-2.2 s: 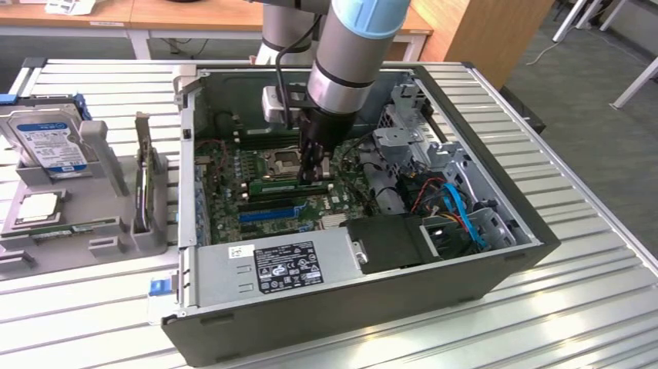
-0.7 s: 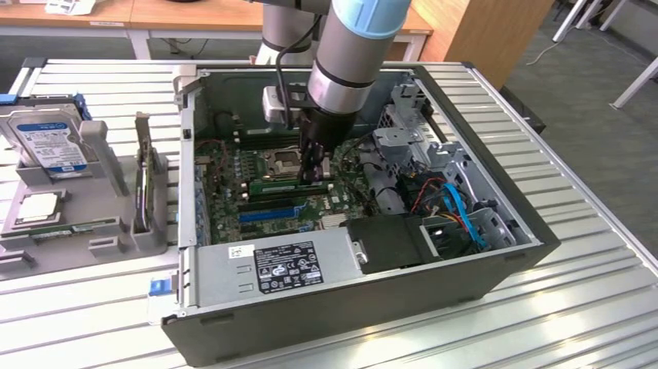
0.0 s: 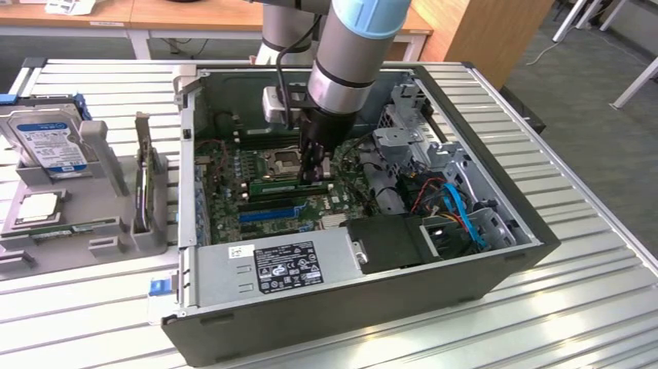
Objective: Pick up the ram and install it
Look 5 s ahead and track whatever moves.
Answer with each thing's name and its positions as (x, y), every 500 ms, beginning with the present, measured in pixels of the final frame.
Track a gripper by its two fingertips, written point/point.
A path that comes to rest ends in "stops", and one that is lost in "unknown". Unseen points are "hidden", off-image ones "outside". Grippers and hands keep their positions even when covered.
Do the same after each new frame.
gripper: (303, 182)/(303, 183) (303, 182)/(303, 183) (303, 183)/(303, 184) (303, 183)/(303, 184) (303, 184)/(303, 185) (303, 184)/(303, 185) (303, 184)/(303, 185) (302, 181)/(304, 188) (302, 180)/(304, 188) (303, 175)/(305, 182) (304, 168)/(306, 175)

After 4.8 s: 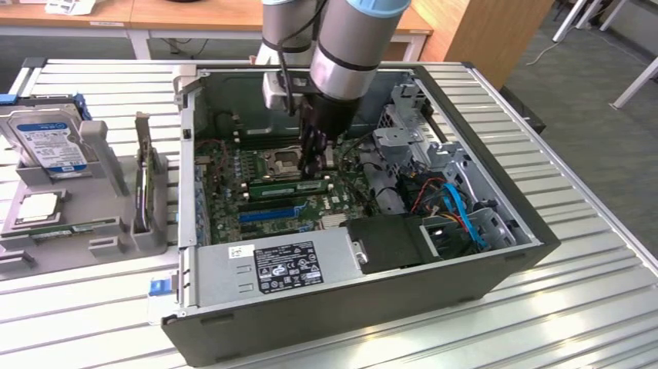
gripper: (303, 171)/(305, 178) (305, 163)/(307, 170) (306, 153)/(308, 160) (308, 143)/(310, 150) (309, 136)/(311, 144) (309, 133)/(311, 140) stops

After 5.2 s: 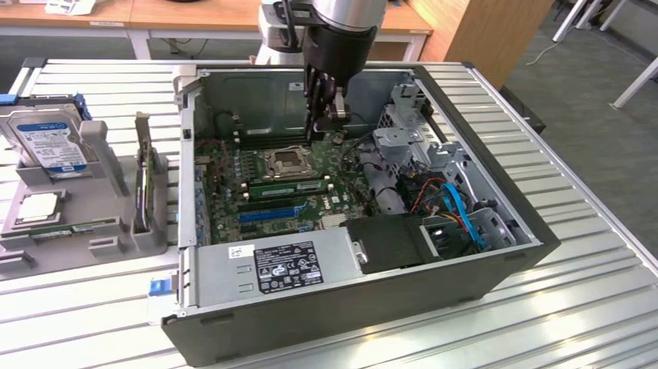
gripper: (311, 131)/(314, 139) (311, 131)/(314, 139) (311, 131)/(314, 139) (311, 132)/(314, 139) (313, 135)/(313, 135) (313, 135)/(313, 135) (314, 135)/(314, 135) (320, 134)/(320, 135) (326, 134)/(326, 134) stops

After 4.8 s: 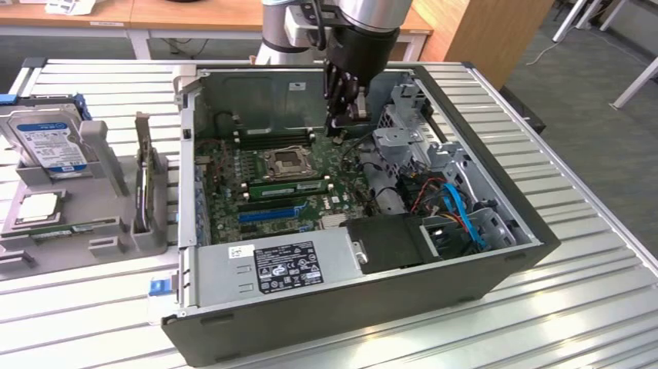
gripper: (330, 134)/(330, 134) (330, 135)/(330, 135) (330, 138)/(330, 138) (329, 141)/(329, 141) (328, 144)/(328, 144) (328, 147)/(328, 147) (327, 152)/(327, 152) (326, 156)/(326, 156) (325, 160)/(325, 160) (324, 164)/(324, 164) (324, 165)/(324, 166)

